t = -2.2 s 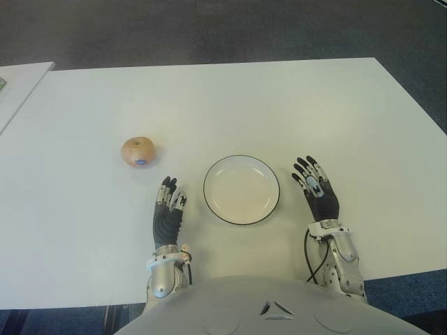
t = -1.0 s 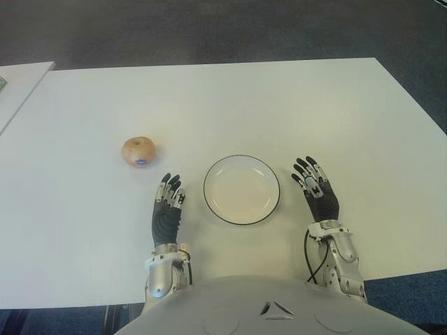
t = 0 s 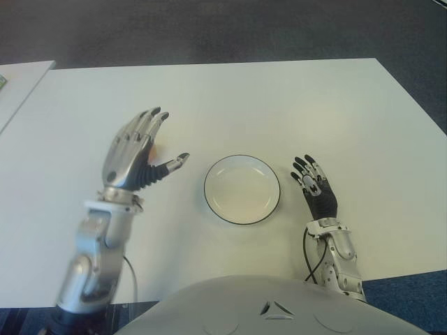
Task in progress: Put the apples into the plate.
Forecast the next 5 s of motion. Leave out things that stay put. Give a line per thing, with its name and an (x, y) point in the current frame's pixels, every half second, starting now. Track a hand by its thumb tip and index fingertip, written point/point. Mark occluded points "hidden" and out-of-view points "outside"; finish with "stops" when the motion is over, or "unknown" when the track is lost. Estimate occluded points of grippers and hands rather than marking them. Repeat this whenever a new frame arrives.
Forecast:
left robot hand: (189, 154)/(168, 114) (163, 150)/(151, 113) (138, 146)/(133, 113) (126, 159)/(125, 127) (124, 164)/(123, 134) (130, 166)/(126, 136) (135, 164)/(131, 135) (140, 163)/(136, 133) (142, 161)/(137, 130) (141, 158)/(134, 126) (142, 154)/(133, 122)
right robot hand: (305, 176)/(306, 155) (304, 173)/(305, 152) (303, 171)/(305, 149) (305, 170)/(305, 148) (306, 168)/(305, 147) (306, 165)/(306, 146) (307, 162)/(307, 143) (308, 158)/(309, 141) (311, 155)/(311, 139) (312, 153)/(313, 137) (313, 153)/(314, 136)

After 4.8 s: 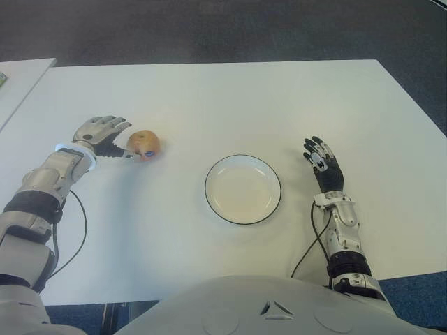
left robot hand: (140, 156)/(131, 124) (145, 151)/(135, 118) (144, 147)/(134, 114) (151, 146)/(141, 113) (158, 145)/(148, 113) (164, 144)/(153, 114) (166, 144)/(155, 114) (167, 150)/(157, 121) (170, 154)/(160, 126) (172, 157)/(162, 128) (174, 154)/(163, 128)

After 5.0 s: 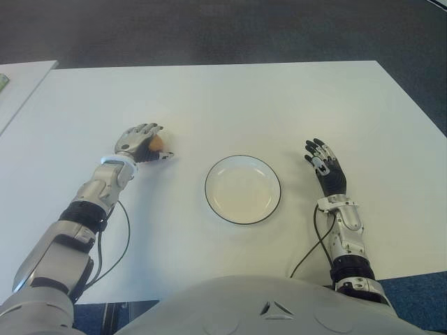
yellow-red apple: (149, 147) (148, 147) (145, 145) (144, 146) (143, 146) (142, 145) (146, 121) (157, 101) (167, 104) (205, 121) (239, 150)
left robot hand: (174, 154)/(163, 128) (175, 151)/(164, 125) (170, 155)/(158, 133) (170, 154)/(156, 133) (170, 154)/(155, 133) (168, 154)/(154, 132) (174, 131)/(159, 106) (188, 117)/(174, 85) (196, 125)/(187, 90) (230, 145)/(226, 110) (261, 177)/(260, 141)

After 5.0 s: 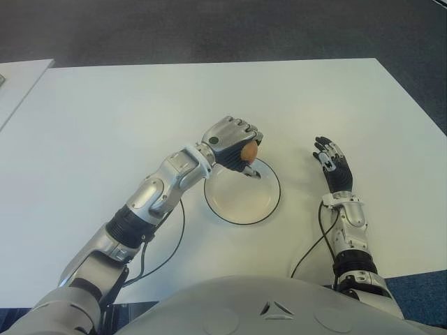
yellow-red apple: (239, 150) (246, 161) (249, 171) (246, 178) (245, 183) (244, 184) (242, 185) stops
left robot hand: (261, 177)/(260, 141) (267, 186)/(267, 151) (270, 196)/(269, 162) (267, 202)/(265, 170) (265, 206)/(264, 174) (264, 207)/(263, 175) (266, 207)/(261, 175) (270, 204)/(263, 171) (270, 200)/(271, 158) (272, 199)/(273, 155) (269, 191)/(267, 147)

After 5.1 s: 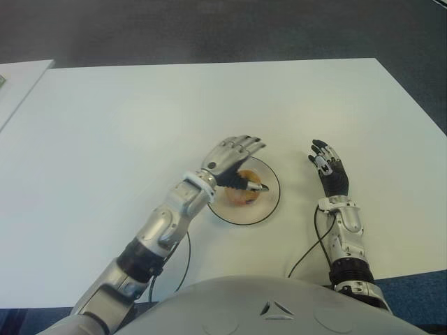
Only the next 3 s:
left robot hand: (268, 188)/(265, 145) (216, 145)/(197, 113) (206, 152)/(184, 129) (205, 166)/(185, 149) (201, 175)/(187, 158) (198, 180)/(188, 162) (199, 175)/(191, 157)
right robot hand: (318, 156)/(314, 140) (317, 158)/(317, 141) (313, 160)/(317, 141) (309, 164)/(314, 143) (303, 172)/(308, 148) (300, 179)/(304, 153) (294, 182)/(301, 155)

